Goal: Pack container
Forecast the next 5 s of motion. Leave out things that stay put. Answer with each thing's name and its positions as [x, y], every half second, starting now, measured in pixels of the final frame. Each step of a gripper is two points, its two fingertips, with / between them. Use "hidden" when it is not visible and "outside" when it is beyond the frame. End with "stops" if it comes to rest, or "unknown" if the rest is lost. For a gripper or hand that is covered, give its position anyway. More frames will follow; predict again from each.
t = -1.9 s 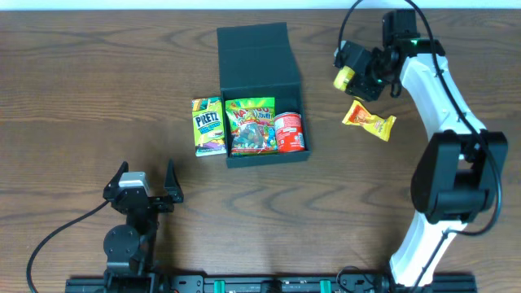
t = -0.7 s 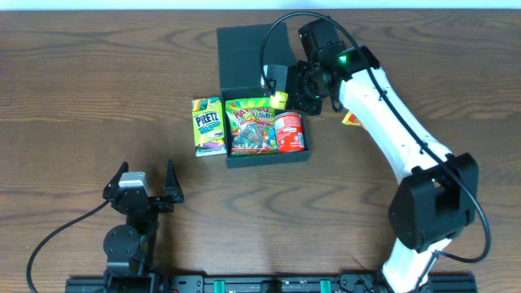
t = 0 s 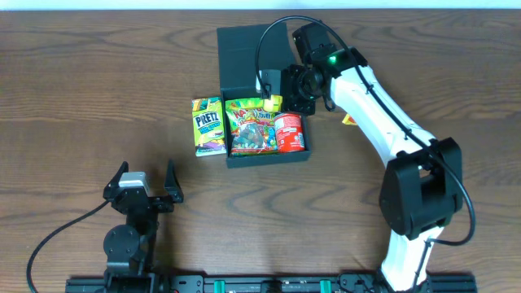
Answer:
robot's right gripper: [281, 110]/[282, 90] [278, 112]/[280, 92] [284, 113]/[286, 89] [272, 109]/[278, 74] [246, 112]/[277, 82] [295, 94]/[341, 96] [361, 113]/[398, 88] [381, 121]/[405, 97] [367, 123]/[385, 101] [364, 135]/[379, 114] [365, 126]/[375, 114]

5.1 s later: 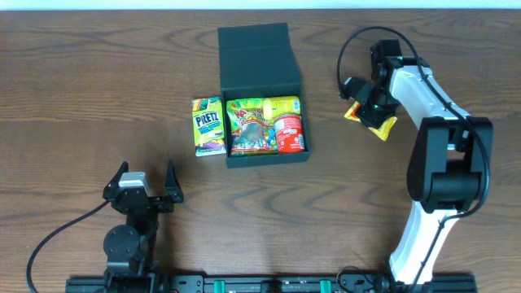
yellow-orange snack packet: [370, 120] [356, 120] [352, 95] [303, 92] [268, 129] stops
robot's right gripper: [366, 124]/[373, 115] [353, 123]/[359, 116] [346, 99]/[355, 93] [298, 93]/[307, 87] [265, 109]/[275, 106] [270, 122]/[282, 117] [262, 138]/[269, 134] [258, 133]/[264, 130] [261, 132]/[261, 132] stops

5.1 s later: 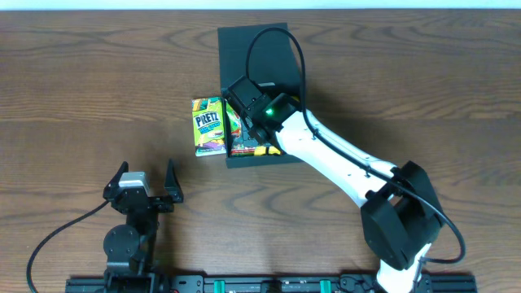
robot's left gripper: [127, 164]/[169, 162] [127, 164]/[169, 162] [127, 164]/[169, 162] [127, 164]/[169, 161] [127, 164]/[169, 162] [127, 164]/[169, 162] [127, 164]/[169, 162] [136, 163]/[179, 165] [129, 114]/[174, 116] [185, 112]/[221, 115] [182, 126]/[217, 125]
robot's right gripper: [265, 132]/[265, 132] [270, 138]/[271, 138] [262, 134]/[284, 131] [306, 101]/[353, 103] [353, 133]/[399, 127] [340, 161]/[378, 146] [338, 170]/[374, 155] [337, 177]/[372, 164] [335, 187]/[370, 174] stops

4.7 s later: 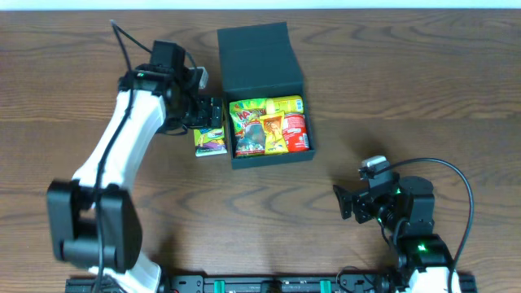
green Pretz box: [208, 126] [208, 126] [208, 126] [208, 126] [208, 126] [208, 127] [207, 126] [221, 120] [249, 125] [256, 126] [256, 126]
robot's left gripper: [190, 121]/[225, 120] [184, 122]/[219, 124] [185, 117]/[220, 119] [190, 121]/[224, 121] [190, 131]/[225, 127] [198, 129]/[219, 126] [196, 131]/[216, 129] [205, 116]/[228, 114] [238, 125]/[261, 123] [242, 124]/[265, 121] [242, 127]/[266, 125]

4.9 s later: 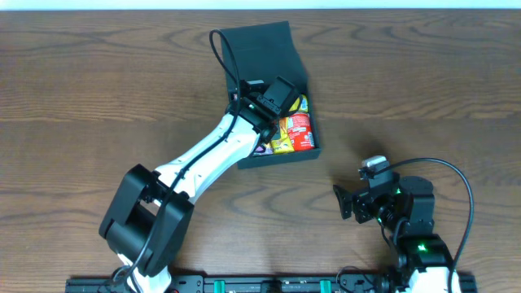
robot's left gripper: [242, 127]/[264, 125] [240, 127]/[265, 125] [252, 115]/[258, 114] [255, 118]/[256, 118] [259, 117]/[260, 117] [261, 122]/[261, 122] [261, 126]/[261, 126] [247, 128]/[247, 128] [238, 117]/[238, 117] [256, 106]/[257, 106] [271, 122]/[271, 122]

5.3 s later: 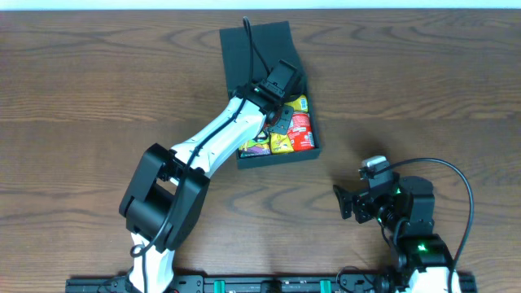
robot's left gripper: [272, 119]/[273, 119] [270, 118]/[271, 118] [274, 106]/[275, 106] [211, 104]/[212, 104] [160, 149]/[167, 149] [154, 186]/[195, 185] [146, 205]/[183, 194] stops
robot's right gripper: [335, 187]/[370, 174] [335, 187]/[370, 174] [335, 187]/[370, 174] [338, 184]/[373, 171] [340, 179]/[377, 167] [329, 157]/[363, 138] [338, 138]/[376, 123] [325, 141]/[356, 134] [323, 153]/[359, 148] [334, 144]/[374, 137] [320, 135]/[356, 126]

